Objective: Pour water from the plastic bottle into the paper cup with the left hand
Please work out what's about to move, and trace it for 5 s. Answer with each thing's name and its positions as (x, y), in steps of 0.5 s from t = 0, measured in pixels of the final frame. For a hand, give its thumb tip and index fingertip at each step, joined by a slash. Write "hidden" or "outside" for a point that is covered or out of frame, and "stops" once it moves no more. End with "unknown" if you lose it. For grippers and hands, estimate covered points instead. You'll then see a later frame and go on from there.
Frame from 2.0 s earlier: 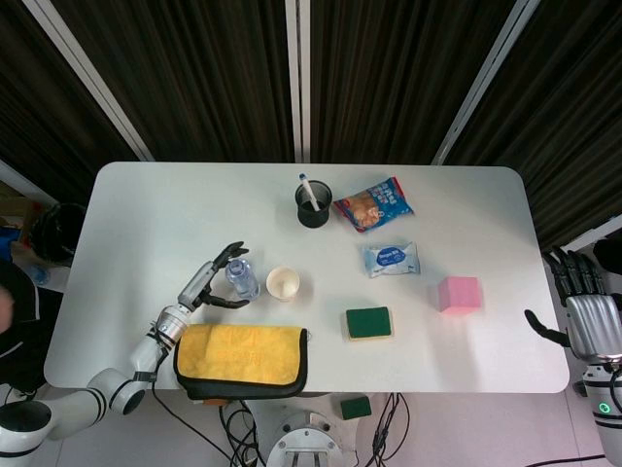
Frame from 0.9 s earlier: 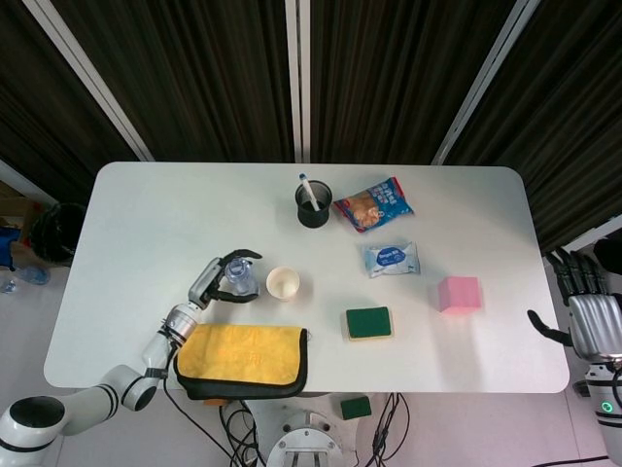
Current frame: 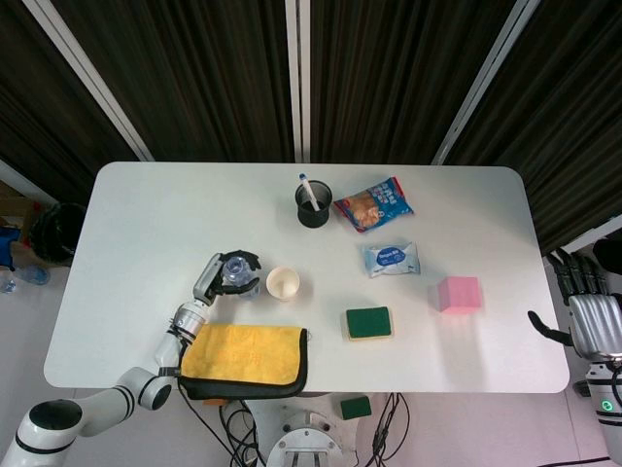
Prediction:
clear plastic water bottle: (242, 278) (234, 273) (225, 264) (223, 264) (220, 265) (223, 262) (228, 260) (230, 258) stops
left robot hand: (259, 279)/(259, 265) (250, 271)/(247, 263) (245, 266)/(240, 257) (245, 270)/(240, 255) (237, 275)/(237, 254) (235, 277)/(247, 251) (239, 277)/(255, 248) (242, 275)/(260, 245) stops

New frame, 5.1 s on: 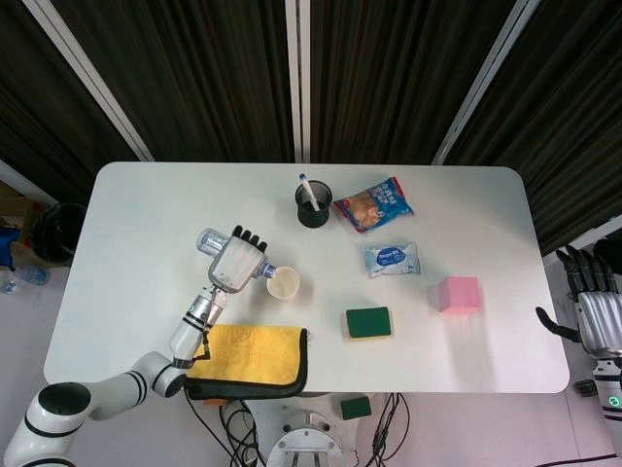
clear plastic water bottle: (233, 254) (234, 254) (235, 255) (234, 257) (214, 256) (191, 258) (187, 264) stops
left robot hand: (246, 273)/(265, 244) (246, 273)/(266, 244) (247, 273)/(266, 243) (246, 272)/(260, 243) (233, 260)/(231, 243) (210, 250)/(203, 245) (203, 253)/(196, 249) (204, 254)/(198, 250) (206, 257)/(196, 241) (206, 263)/(183, 220) (191, 280)/(159, 225)
right robot hand: (536, 307)/(557, 250) (536, 307)/(556, 250) (534, 307)/(554, 251) (533, 307)/(552, 251) (530, 307)/(549, 251) (527, 307)/(545, 251) (526, 307)/(542, 251) (526, 308)/(542, 251) (526, 308)/(543, 252) (528, 308)/(545, 252) (530, 308)/(548, 250)

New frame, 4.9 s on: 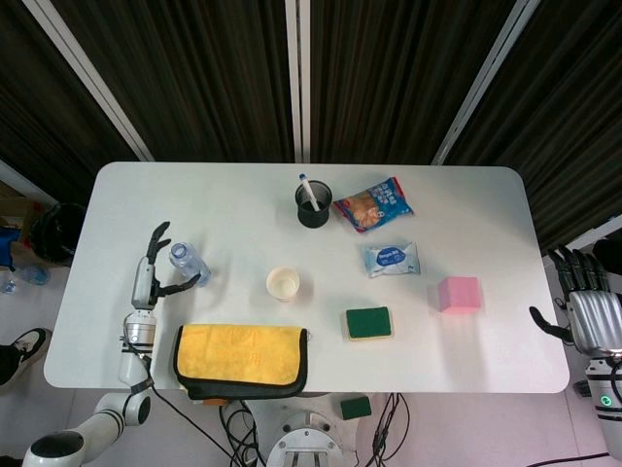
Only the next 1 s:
left robot hand: (200, 275)/(169, 222) (156, 301)/(117, 238) (135, 329)/(106, 267)
right robot hand: (531, 307)/(548, 250) (529, 308)/(546, 252) (519, 320)/(529, 261)

